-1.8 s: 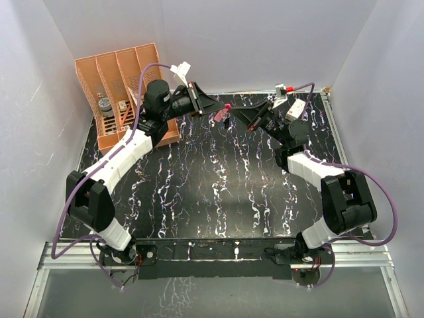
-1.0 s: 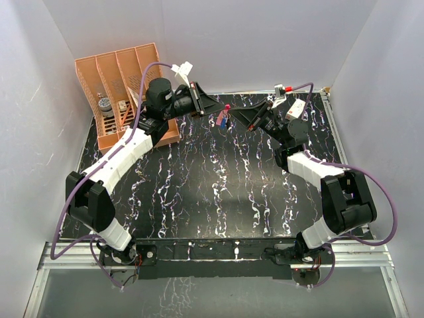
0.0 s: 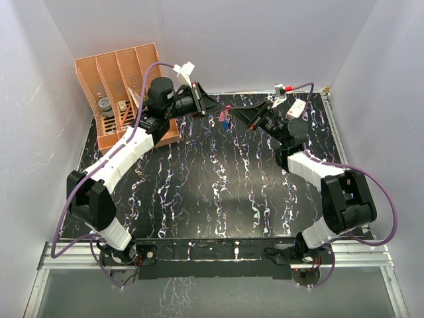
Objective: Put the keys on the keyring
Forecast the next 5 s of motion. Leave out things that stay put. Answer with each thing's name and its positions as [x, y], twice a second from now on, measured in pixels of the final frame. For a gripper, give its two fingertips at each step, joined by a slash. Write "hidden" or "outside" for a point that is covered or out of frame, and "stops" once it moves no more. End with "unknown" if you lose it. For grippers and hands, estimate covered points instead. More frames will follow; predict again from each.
blue-headed key: [225, 123] [224, 123] [226, 124] [228, 126] [226, 123] hidden hidden hidden [222, 126] [222, 128] [223, 132]
robot's left gripper: [226, 108]/[226, 108] [227, 107]/[227, 107] [227, 107]/[228, 107] [227, 109]/[228, 109] [228, 105]/[228, 105] [225, 103]/[225, 103] [224, 103]/[225, 103] [225, 100]/[226, 100] [225, 108]/[226, 107] [224, 109]/[225, 109] [222, 118]/[223, 118]
robot's right gripper: [229, 109]/[229, 109] [228, 109]/[228, 109] [227, 109]/[228, 108] [231, 107]/[236, 105] [231, 109]/[239, 105] [212, 122]/[222, 116] [216, 119]/[228, 114] [216, 120]/[228, 115] [219, 118]/[226, 116] [220, 119]/[223, 117] [221, 125]/[223, 124]

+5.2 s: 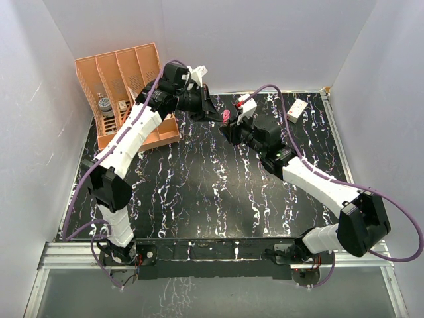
keyring with pink strap: [225, 118] [222, 119] [216, 129] [219, 132] [215, 143] [214, 144] [214, 143] [214, 141] [215, 141] stops
robot's left gripper: [222, 120]/[222, 120] [221, 125]/[221, 125] [221, 130]/[221, 130] [221, 135]/[222, 135] [220, 137]/[220, 137] [221, 135]/[222, 134] [219, 135]/[220, 135] [219, 135]/[220, 135] [220, 135]/[220, 135] [222, 136]/[222, 136] [222, 139]/[222, 139]
robot's right gripper: [220, 127]/[223, 125] [221, 130]/[223, 128] [222, 132]/[224, 130] [221, 135]/[224, 133] [224, 133]/[233, 128] [228, 134]/[240, 127] [226, 142]/[236, 134] [220, 147]/[227, 140] [219, 145]/[226, 138] [219, 142]/[225, 135] [233, 127]/[241, 121]

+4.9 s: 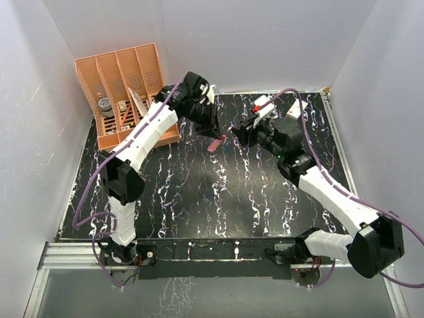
keyring with pink strap: [217, 143] [218, 144] [219, 145] [218, 145] [218, 145] [217, 143] [218, 135] [219, 126] [222, 112] [224, 102] [225, 100]
blue-headed key: [226, 148] [227, 149] [228, 150] [229, 150] [229, 148] [227, 146] [229, 143] [227, 136] [226, 124] [227, 115] [229, 113]
robot's left gripper: [222, 138]/[222, 138] [223, 140]/[223, 140] [224, 140]/[224, 140] [225, 141]/[225, 141] [225, 141]/[226, 140] [226, 139]/[227, 139] [224, 133]/[228, 132] [207, 116]/[213, 116] [207, 112]/[213, 112] [217, 112]/[224, 113] [219, 106]/[227, 107]
robot's right gripper: [231, 128]/[239, 122] [227, 138]/[234, 131] [225, 141]/[232, 134] [225, 141]/[231, 134] [225, 139]/[228, 136] [226, 137]/[228, 135] [228, 134]/[229, 132] [228, 127]/[230, 126] [228, 111]/[230, 111] [231, 101]/[233, 102] [233, 103]/[234, 104]

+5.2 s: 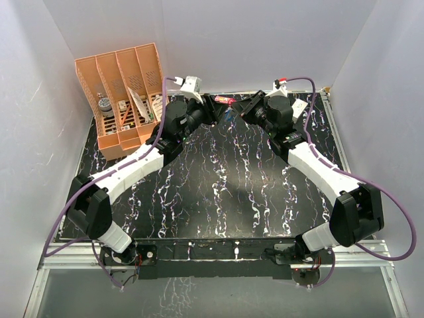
keyring with pink strap: [225, 100] [225, 100] [226, 100] [226, 100] [227, 102] [229, 104] [231, 104] [233, 105] [234, 112] [234, 116] [234, 116]
robot's left gripper: [220, 103]/[227, 104] [223, 102]/[230, 104] [225, 100]/[232, 102] [228, 102]/[231, 103] [230, 102]/[230, 102] [229, 101]/[230, 101] [230, 94]/[231, 94] [232, 102]/[232, 102] [232, 107]/[233, 107] [234, 112]/[235, 112] [232, 114]/[233, 114]
robot's right gripper: [233, 103]/[234, 104] [232, 104]/[234, 104] [231, 104]/[232, 105] [231, 104]/[232, 105] [231, 104]/[232, 105] [230, 103]/[234, 105] [240, 93]/[249, 96] [238, 104]/[255, 102] [229, 117]/[245, 111] [225, 121]/[240, 115] [225, 120]/[240, 114]

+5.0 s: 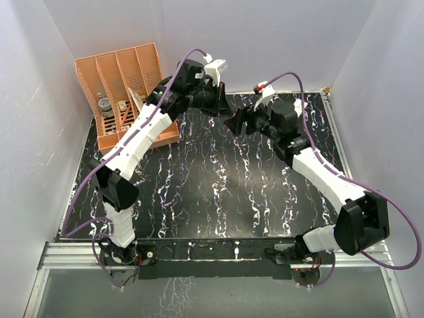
keyring with pink strap: [234, 116] [222, 131] [226, 131] [227, 130] [227, 131] [226, 133] [224, 132] [224, 131] [227, 131] [230, 132] [231, 133]
blue-headed key: hidden [236, 119] [238, 130] [237, 137] [236, 137] [234, 138] [230, 137] [229, 136] [229, 137] stops
robot's left gripper: [232, 114]/[233, 114] [230, 123]/[231, 123] [230, 129]/[230, 129] [227, 128]/[227, 128] [226, 127]/[226, 127] [227, 130]/[227, 130] [226, 129]/[227, 129] [225, 126]/[225, 126] [226, 127]/[226, 127] [228, 129]/[229, 130] [229, 129]/[230, 129]
robot's right gripper: [225, 120]/[240, 114] [233, 118]/[248, 112] [237, 116]/[253, 112] [243, 111]/[259, 107] [235, 116]/[249, 112] [230, 120]/[242, 116] [228, 124]/[240, 120] [231, 128]/[244, 124] [231, 126]/[240, 123] [229, 126]/[238, 122] [230, 125]/[232, 124]

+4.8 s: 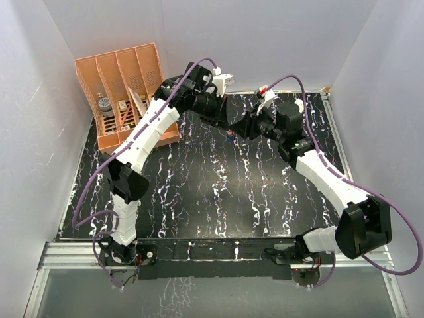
keyring with pink strap: [230, 133] [233, 133] [232, 129] [231, 124] [228, 122] [226, 122] stops
blue-headed key: [230, 138] [234, 138] [233, 135] [231, 130] [230, 127] stops
robot's left gripper: [229, 129]/[229, 129] [229, 129]/[229, 129] [226, 130]/[231, 131] [215, 109]/[226, 112] [215, 106]/[225, 108] [219, 102]/[226, 104] [219, 105]/[226, 107] [222, 110]/[228, 111] [224, 111]/[228, 112] stops
robot's right gripper: [230, 126]/[234, 123] [231, 125]/[232, 125] [230, 121]/[231, 120] [231, 117]/[232, 116] [232, 111]/[233, 111] stops

